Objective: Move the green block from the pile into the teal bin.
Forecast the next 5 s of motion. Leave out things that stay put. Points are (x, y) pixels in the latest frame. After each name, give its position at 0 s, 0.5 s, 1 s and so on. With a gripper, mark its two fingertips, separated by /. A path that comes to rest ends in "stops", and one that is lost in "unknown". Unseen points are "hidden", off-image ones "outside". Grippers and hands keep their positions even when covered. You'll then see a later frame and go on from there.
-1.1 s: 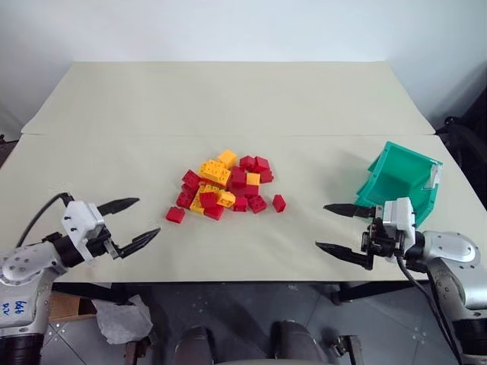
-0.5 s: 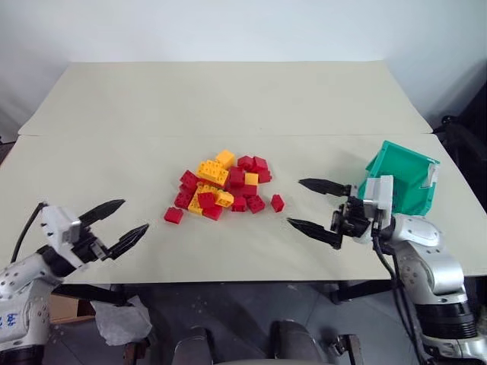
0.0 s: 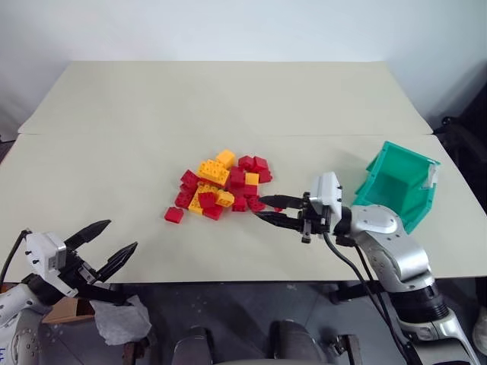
wide yellow block: (214, 172) (197, 161) (184, 148) (175, 139) (177, 139) (180, 138) (181, 137) (181, 137) (172, 139) (167, 140) (167, 140)
rounded red block: (211, 182) (204, 178) (203, 171) (202, 166) (202, 162) (206, 160) (207, 160) (207, 160) (199, 162) (193, 167) (185, 167)
small red block: (189, 179) (178, 179) (171, 177) (167, 176) (167, 175) (171, 174) (172, 174) (171, 174) (163, 176) (159, 177) (159, 177)
left gripper: (111, 221)/(138, 243) (129, 213)/(154, 238) (135, 210)/(159, 235) (140, 207)/(165, 232) (143, 205)/(167, 230) (143, 205)/(168, 230) (138, 201)/(161, 227) (147, 200)/(168, 227) (145, 200)/(169, 226) (144, 198)/(168, 224) (144, 196)/(169, 221)
right gripper: (258, 199)/(254, 213) (220, 195)/(220, 203) (205, 193)/(205, 198) (199, 184)/(199, 189) (215, 158)/(214, 163) (256, 150)/(249, 164) (311, 168)/(297, 196) (245, 163)/(233, 193) (218, 162)/(209, 188) (205, 168)/(196, 187) (205, 167)/(194, 187)

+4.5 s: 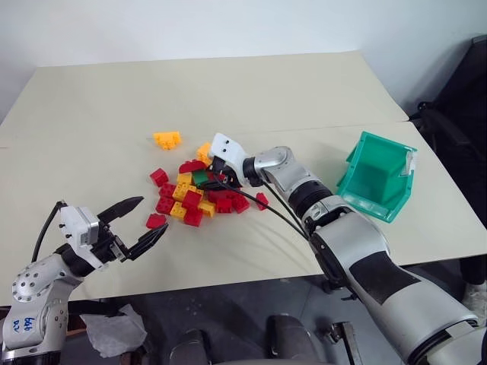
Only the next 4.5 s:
green block: (200, 178) (200, 177) (200, 176) (204, 176) (210, 178) (246, 161) (303, 134) (363, 122) (408, 168) (374, 192)
wide yellow block: (167, 140) (167, 140) (167, 140) (167, 140) (169, 140) (174, 139) (180, 138) (185, 137) stops
rounded red block: (193, 167) (185, 167) (178, 168) (176, 167) (180, 165) (183, 164) (188, 163) (193, 162) stops
small red block: (159, 177) (159, 177) (158, 177) (159, 177) (160, 176) (164, 175) (169, 174) (174, 172) stops
left gripper: (144, 198)/(168, 224) (144, 196)/(169, 221) (144, 193)/(169, 219) (145, 194)/(170, 220) (145, 195)/(170, 221) (161, 192)/(184, 219) (187, 186)/(207, 216) (211, 180)/(227, 214) (215, 179)/(229, 212) (189, 176)/(206, 205)
right gripper: (205, 168)/(196, 187) (205, 167)/(194, 187) (204, 166)/(192, 186) (204, 167)/(195, 183) (206, 168)/(200, 181) (245, 151)/(237, 164) (308, 123)/(297, 135) (371, 111)/(356, 122) (422, 152)/(401, 162) (425, 146)/(393, 170)

